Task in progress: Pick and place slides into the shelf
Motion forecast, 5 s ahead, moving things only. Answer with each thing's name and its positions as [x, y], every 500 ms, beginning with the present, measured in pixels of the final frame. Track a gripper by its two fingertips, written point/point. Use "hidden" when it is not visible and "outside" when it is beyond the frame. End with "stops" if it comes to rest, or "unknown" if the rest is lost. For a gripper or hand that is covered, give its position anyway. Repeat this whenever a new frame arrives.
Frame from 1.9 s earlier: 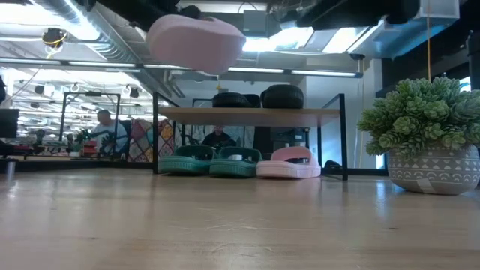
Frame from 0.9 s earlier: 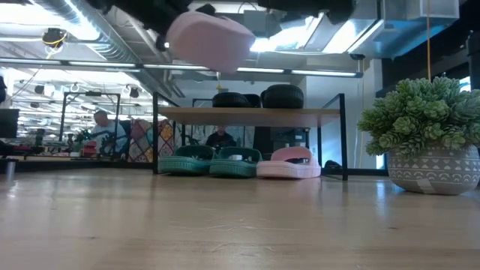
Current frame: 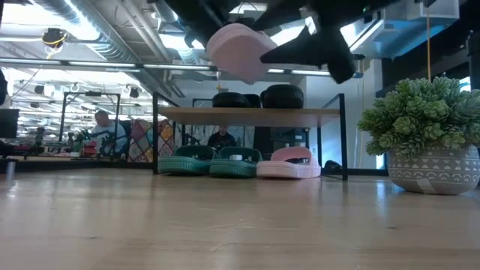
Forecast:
pink slide sandal: [241, 52] [242, 58] [242, 58] [242, 58] [244, 62] [249, 61] [261, 45] [273, 29] [278, 51] [280, 82] [282, 112]
robot's left gripper: [241, 60]/[242, 60] [240, 65]/[240, 65] [241, 64]/[241, 64] [241, 63]/[241, 63] [240, 62]/[243, 63] [238, 61]/[250, 64] [209, 31]/[223, 36] [158, 39]/[173, 41] [130, 53]/[144, 50] [126, 66]/[140, 63] [126, 69]/[140, 66]
robot's right gripper: [262, 59]/[255, 30] [243, 55]/[239, 22] [231, 55]/[228, 32] [231, 52]/[230, 43] [231, 51]/[230, 44] [232, 52]/[232, 45] [240, 54]/[239, 47] outside outside outside [266, 71]/[265, 67]

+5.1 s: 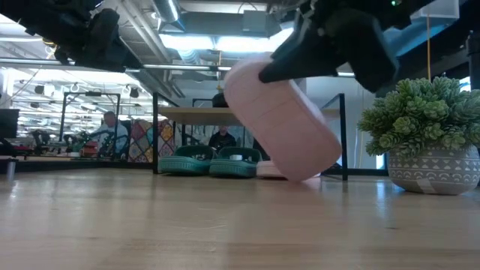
pink slide sandal: [282, 119] [288, 129] [295, 139] [296, 144] [293, 146] [294, 148] [294, 159] [293, 166] stops
robot's left gripper: [126, 69]/[140, 66] [126, 69]/[139, 66] [126, 69]/[139, 66] [125, 71]/[138, 68] [125, 71]/[138, 69] [125, 71]/[138, 69] [125, 71]/[138, 69] [125, 75]/[137, 73] stops
robot's right gripper: [264, 77]/[263, 73] [273, 101]/[273, 97] [271, 123]/[271, 119] [264, 122]/[264, 117] [265, 127]/[264, 119] [269, 138]/[266, 129] [271, 141]/[265, 126] [243, 103]/[241, 95] [224, 147]/[226, 141] [241, 171]/[240, 162] [270, 187]/[266, 176]

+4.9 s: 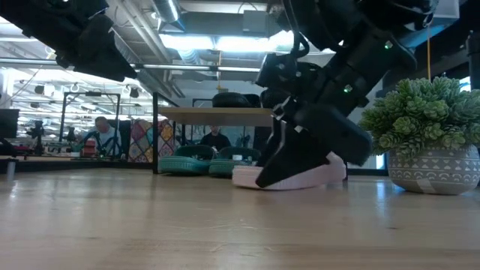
pink slide sandal: [292, 169] [300, 169] [301, 168] [301, 168] [306, 168] [311, 168] [314, 168] [317, 167] [317, 167] [315, 167] [308, 167]
robot's right gripper: [262, 186]/[258, 175] [309, 179]/[300, 170] [298, 154]/[290, 146] [259, 140]/[254, 141] [273, 164]/[274, 167] [291, 191]/[293, 188] [322, 155]/[320, 154] [320, 138]/[322, 134] [353, 139]/[352, 136] [357, 162]/[354, 159] [339, 167]/[337, 161]

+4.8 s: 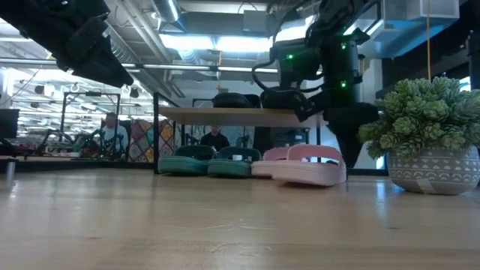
pink slide sandal: [311, 167] [305, 167] [304, 167] [304, 167] [304, 167] [309, 167] [315, 167] [320, 167] stops
robot's right gripper: [351, 167]/[347, 162] [336, 166]/[334, 160] [334, 150]/[332, 144] [282, 121]/[279, 119] [281, 154]/[280, 154] [293, 169]/[291, 168] [314, 178]/[311, 174] [319, 180]/[317, 173] [320, 177]/[319, 167] [313, 175]/[313, 166] [292, 143]/[292, 136]

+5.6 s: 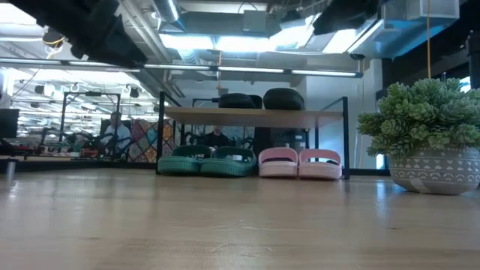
robot's left gripper: [136, 67]/[146, 63] [136, 49]/[144, 41] [130, 54]/[132, 41] [128, 73]/[129, 61] [129, 79]/[129, 67] stops
robot's right gripper: [311, 29]/[311, 34] [347, 45]/[348, 48] [364, 55]/[364, 60] [369, 71]/[369, 76] [371, 82]/[371, 87] [370, 87]/[370, 92] stops

